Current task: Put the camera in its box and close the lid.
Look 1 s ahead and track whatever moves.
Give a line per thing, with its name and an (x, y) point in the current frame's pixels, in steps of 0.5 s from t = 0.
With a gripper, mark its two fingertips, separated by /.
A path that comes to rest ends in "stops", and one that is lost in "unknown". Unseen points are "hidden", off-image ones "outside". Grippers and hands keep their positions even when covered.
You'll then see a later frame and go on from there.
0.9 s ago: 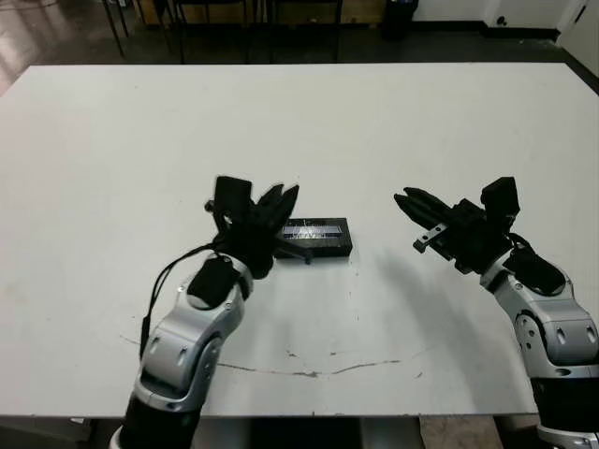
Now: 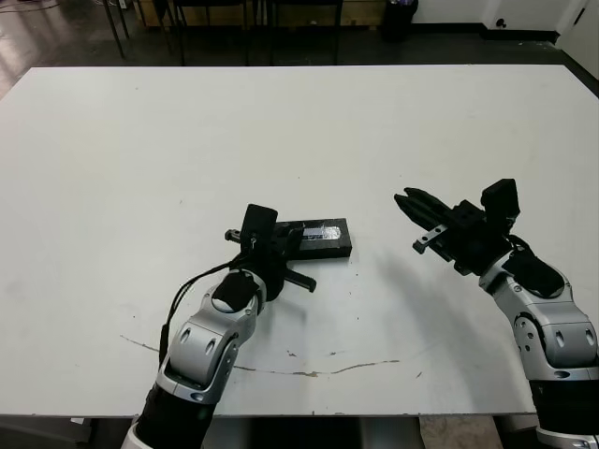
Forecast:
left black robot gripper: (313, 286)/(302, 227) (288, 270)/(275, 210) (205, 235)/(167, 165)
right black robot gripper: (416, 247)/(395, 195) (416, 246)/(396, 194) (409, 236)/(407, 170)

